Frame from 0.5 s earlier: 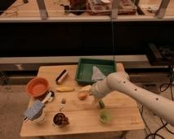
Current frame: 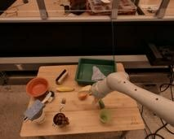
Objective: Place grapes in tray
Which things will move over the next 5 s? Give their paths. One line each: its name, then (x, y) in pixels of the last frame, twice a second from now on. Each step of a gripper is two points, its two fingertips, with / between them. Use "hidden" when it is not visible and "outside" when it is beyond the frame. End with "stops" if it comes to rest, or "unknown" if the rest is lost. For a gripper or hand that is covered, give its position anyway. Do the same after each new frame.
robot's right gripper: (91, 101)/(79, 91) (91, 101)/(79, 91) (91, 101)/(79, 91) (91, 101)/(79, 91) (89, 104)/(75, 95) (82, 116)/(67, 110) (79, 117)/(65, 111) (78, 120)/(62, 114) (75, 120)/(60, 114) (73, 122)/(58, 116) (67, 120)/(61, 117)

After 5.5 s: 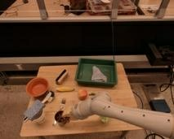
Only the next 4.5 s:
bunch of dark red grapes: (63, 118) (61, 117) (62, 116) (70, 107) (85, 97) (88, 96) (93, 89) (93, 79) (89, 69) (89, 66)
robot's right gripper: (65, 116)/(64, 115) (62, 113)/(61, 113) (62, 110)/(61, 110) (71, 102)/(70, 101) (88, 91)/(87, 90) (88, 91)/(87, 90) (94, 84)/(93, 83) (93, 72)/(92, 71) (90, 66)/(84, 62) (92, 64)/(80, 56)

